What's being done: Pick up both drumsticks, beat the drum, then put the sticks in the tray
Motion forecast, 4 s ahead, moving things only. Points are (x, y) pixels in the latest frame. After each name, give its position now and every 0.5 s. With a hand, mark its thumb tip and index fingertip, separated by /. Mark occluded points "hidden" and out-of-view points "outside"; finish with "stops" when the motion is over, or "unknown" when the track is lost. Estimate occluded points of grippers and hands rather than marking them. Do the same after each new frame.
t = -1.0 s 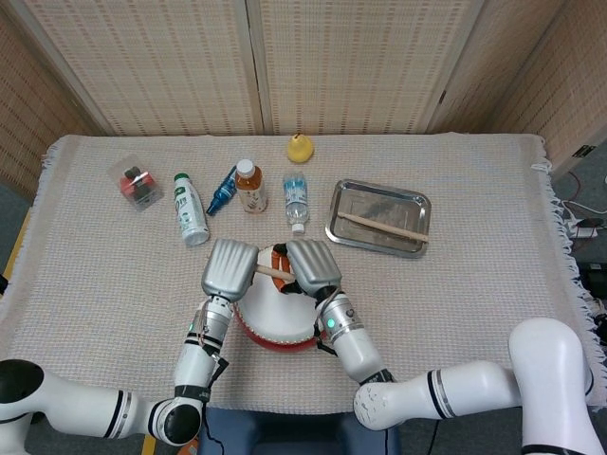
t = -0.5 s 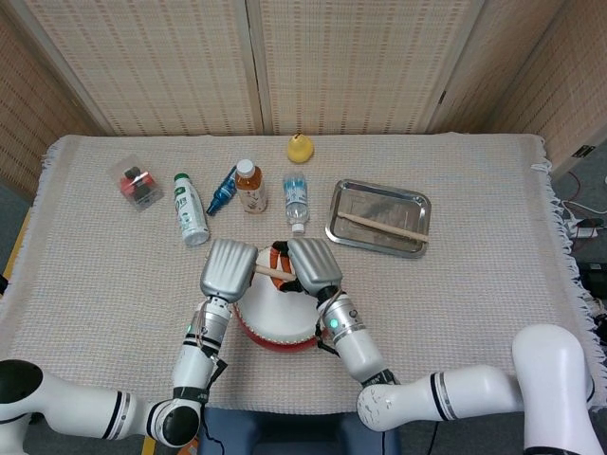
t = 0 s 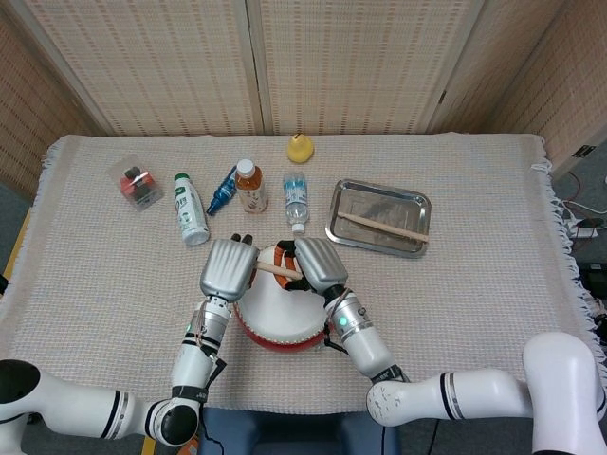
wooden drumstick: (271, 269) (280, 265) (293, 259) (336, 246) (373, 235) (383, 236) stops
left robot hand: (253, 270)/(249, 236) (246, 267)/(251, 221) (232, 261)/(241, 207) (203, 258)/(208, 202) (182, 263)/(184, 208) (173, 265)/(175, 210) (170, 266)/(170, 211) stops
right robot hand: (285, 285)/(283, 283) (294, 284)/(291, 282) (311, 282)/(308, 279) (353, 270)/(350, 267) (386, 254)/(383, 251) (392, 251)/(388, 247) (395, 250)/(391, 243) (396, 246)/(392, 226) (394, 242)/(389, 208)

